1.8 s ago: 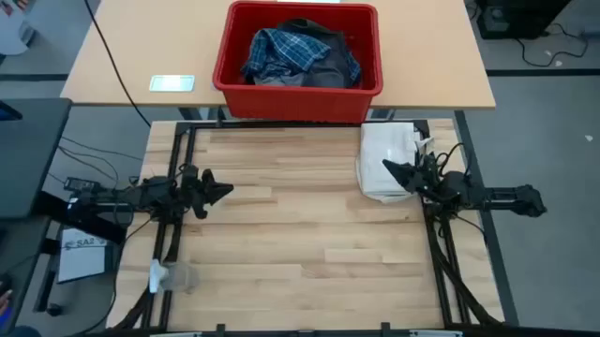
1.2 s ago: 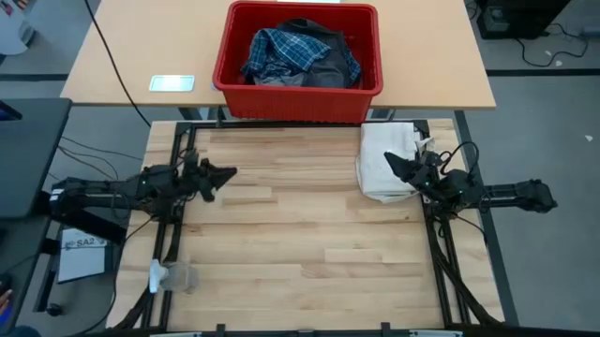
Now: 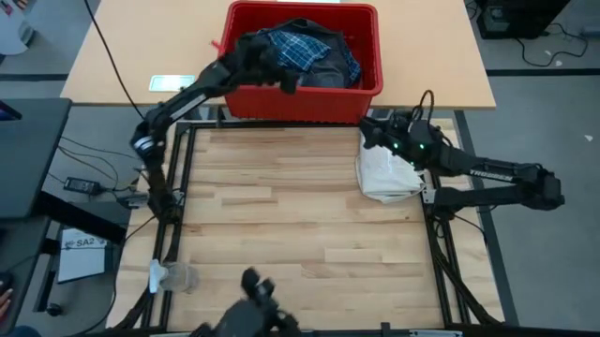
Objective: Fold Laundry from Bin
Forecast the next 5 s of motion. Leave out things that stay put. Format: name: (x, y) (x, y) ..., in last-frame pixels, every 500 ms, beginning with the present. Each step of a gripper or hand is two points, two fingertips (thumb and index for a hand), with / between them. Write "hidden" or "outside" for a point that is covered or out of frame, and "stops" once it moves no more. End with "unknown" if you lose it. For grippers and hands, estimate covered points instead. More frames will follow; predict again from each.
red plastic bin: (298, 62) (298, 62) (298, 62) (298, 62) (298, 62) (298, 62) (298, 62) (297, 68) (298, 77) (300, 86) (302, 94)
white tote bag: (391, 162) (391, 162) (391, 162) (391, 162) (391, 162) (391, 162) (391, 162) (392, 167) (393, 173) (394, 179) (396, 184)
dark gray garment: (320, 54) (320, 54) (320, 54) (320, 54) (320, 54) (320, 54) (320, 54) (318, 62) (318, 71) (321, 81) (322, 90)
blue plaid garment: (291, 54) (291, 54) (291, 54) (291, 54) (291, 54) (291, 54) (291, 54) (289, 62) (289, 71) (292, 80) (293, 88)
light gray garment: (282, 79) (282, 79) (282, 79) (282, 79) (282, 79) (282, 79) (282, 79) (282, 88) (282, 98) (284, 108) (285, 117)
hand on the left: outside (305, 301)/(286, 289) (257, 306)/(234, 292) (226, 289)/(206, 277) (199, 273)/(181, 263) (195, 266)/(176, 257) (204, 275)/(186, 264) (198, 295)/(181, 283) outside outside outside
hand on the right: outside outside (419, 334)/(436, 321) (415, 314)/(435, 304) (411, 296)/(435, 289) (410, 294)/(433, 287) (407, 304)/(428, 298) (408, 322)/(428, 315) outside outside outside
robot's left gripper: (291, 69)/(302, 76) (309, 63)/(317, 70) (270, 53)/(281, 56) (223, 54)/(238, 52) (220, 57)/(236, 54) (211, 56)/(229, 55) (224, 69)/(237, 68) (227, 81)/(232, 82) (226, 97)/(232, 99) (226, 116)/(235, 119) (212, 106)/(222, 109)
robot's right gripper: (356, 116)/(362, 115) (360, 104)/(366, 105) (377, 67)/(385, 68) (377, 66)/(391, 70) (373, 67)/(387, 72) (374, 66)/(387, 71) (369, 78)/(377, 81) (368, 89)/(372, 90) (373, 106)/(378, 106) (380, 120)/(385, 120) (377, 115)/(388, 114)

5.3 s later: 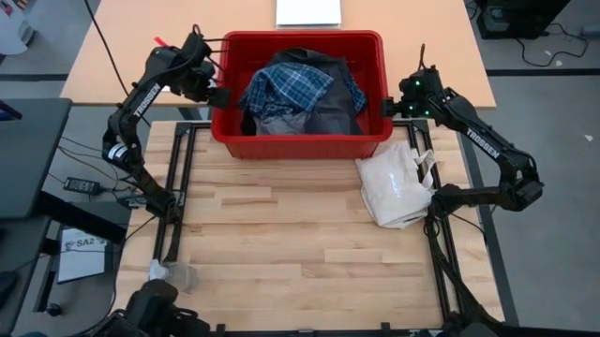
dark gray garment: (322, 93) (322, 93) (322, 93) (322, 93) (322, 93) (322, 93) (325, 92) (331, 91) (337, 90) (338, 89) (328, 94)
blue plaid garment: (293, 90) (293, 90) (293, 90) (293, 90) (293, 90) (295, 90) (296, 87) (297, 81) (298, 76) (298, 76) (307, 82)
robot's left gripper: (208, 101)/(219, 105) (246, 70)/(253, 75) (281, 83)/(286, 91) (279, 82)/(285, 89) (279, 92)/(284, 100) (285, 112)/(289, 120) (295, 111)/(298, 121) (312, 113)/(314, 124) (329, 86)/(338, 105) (329, 85)/(336, 97) (316, 74)/(316, 75)
robot's right gripper: (378, 105)/(392, 105) (362, 94)/(372, 89) (335, 104)/(345, 97) (335, 107)/(346, 99) (330, 118)/(339, 113) (330, 126)/(338, 120) (332, 121)/(332, 121) (340, 82)/(340, 82) (347, 47)/(347, 47) (338, 54)/(339, 54) (341, 62)/(345, 61)

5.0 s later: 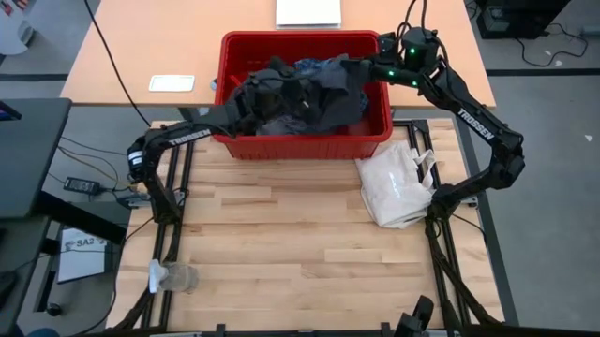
dark gray garment: (328, 94) (303, 91) (289, 118) (275, 144) (265, 171) (270, 195) (275, 219) (279, 237) (279, 233) (280, 230) (281, 227)
blue plaid garment: (307, 82) (309, 93) (308, 99) (306, 105) (305, 112) (305, 119) (305, 127) stops
light gray garment: (284, 121) (284, 121) (290, 116) (296, 112) (301, 109) stops
robot's left gripper: (316, 74)/(316, 75) (286, 49)/(286, 50) (260, 42)/(261, 43) (242, 60)/(243, 62) (260, 119)/(260, 121) (285, 166)/(285, 167) (280, 219)/(280, 220) (280, 229)/(281, 230) (279, 214)/(280, 216) (271, 199)/(278, 206) (264, 208)/(276, 216)
robot's right gripper: (341, 62)/(345, 61) (345, 55)/(350, 53) (344, 56)/(349, 53) (343, 58)/(345, 55) (339, 71)/(339, 68) (327, 108)/(327, 106) (333, 151)/(336, 149) (353, 181)/(356, 179) (359, 194)/(360, 193) (343, 191)/(346, 188) (329, 196)/(337, 186)

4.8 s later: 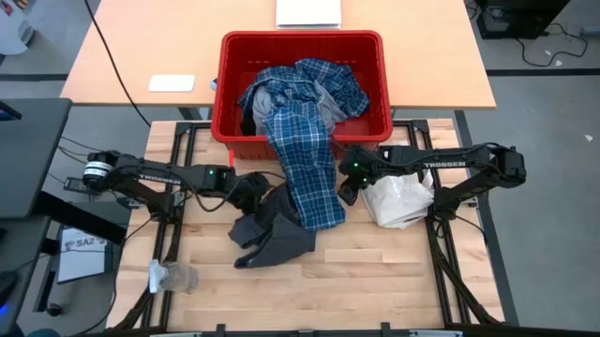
blue plaid garment: (305, 130) (304, 129) (304, 129) (304, 127) (304, 119) (303, 107) (303, 97) stops
robot's left gripper: (265, 212)/(275, 221) (262, 198)/(275, 204) (271, 192)/(282, 197) (295, 177)/(296, 193) (304, 157)/(308, 175) (301, 144)/(302, 146) (278, 101)/(278, 101) (264, 96)/(264, 96) (271, 101)/(271, 101) (242, 82)/(253, 89) (249, 109)/(251, 119)
robot's right gripper: (336, 195)/(343, 186) (329, 194)/(334, 188) (328, 198)/(328, 198) (317, 174)/(317, 174) (316, 152)/(316, 152) (314, 137)/(313, 137) (332, 90)/(330, 91) (362, 39)/(363, 41) (365, 60)/(369, 60) (363, 80)/(368, 79) (352, 122)/(353, 120)

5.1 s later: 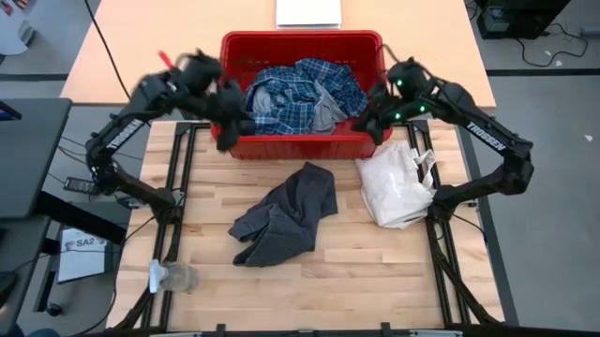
red plastic bin: (302, 95) (302, 95) (301, 92) (300, 81) (297, 69) (295, 62) stops
blue plaid garment: (299, 96) (299, 96) (299, 93) (300, 81) (298, 67) (295, 60) stops
light gray garment: (301, 109) (301, 109) (301, 106) (301, 94) (300, 79) (298, 72) stops
robot's left gripper: (256, 126)/(257, 135) (263, 166)/(263, 167) (260, 153)/(260, 154) (261, 125)/(261, 125) (261, 101)/(261, 102) (251, 96)/(254, 99) (237, 136)/(242, 148) (236, 183)/(239, 196) (227, 212)/(229, 227) (242, 234)/(244, 251) (266, 244)/(267, 261)
robot's right gripper: (349, 132)/(350, 131) (352, 170)/(352, 170) (358, 154)/(359, 154) (361, 126)/(361, 126) (356, 111)/(356, 111) (353, 108)/(355, 107) (348, 123)/(353, 121) (336, 158)/(339, 154) (318, 182)/(321, 177) (313, 210)/(317, 203) (317, 217)/(320, 211)

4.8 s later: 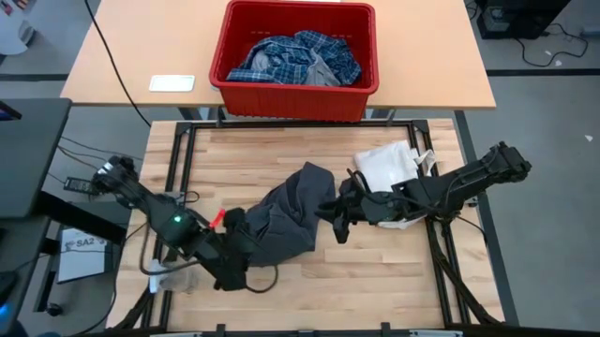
robot's left gripper: (259, 244)/(259, 261) (278, 255)/(278, 272) (263, 251)/(264, 267) (254, 246)/(254, 261) (254, 246)/(253, 261) (261, 235)/(261, 246) (238, 232)/(237, 244) (237, 225)/(237, 236) (234, 222)/(233, 236) (234, 212)/(235, 231) (243, 221)/(243, 222)
robot's right gripper: (315, 213)/(319, 207) (320, 222)/(324, 215) (323, 227)/(326, 221) (323, 230)/(326, 223) (321, 227)/(325, 221) (320, 223)/(324, 216) (312, 231)/(316, 225) (303, 240)/(306, 232) (303, 241)/(306, 230) stops

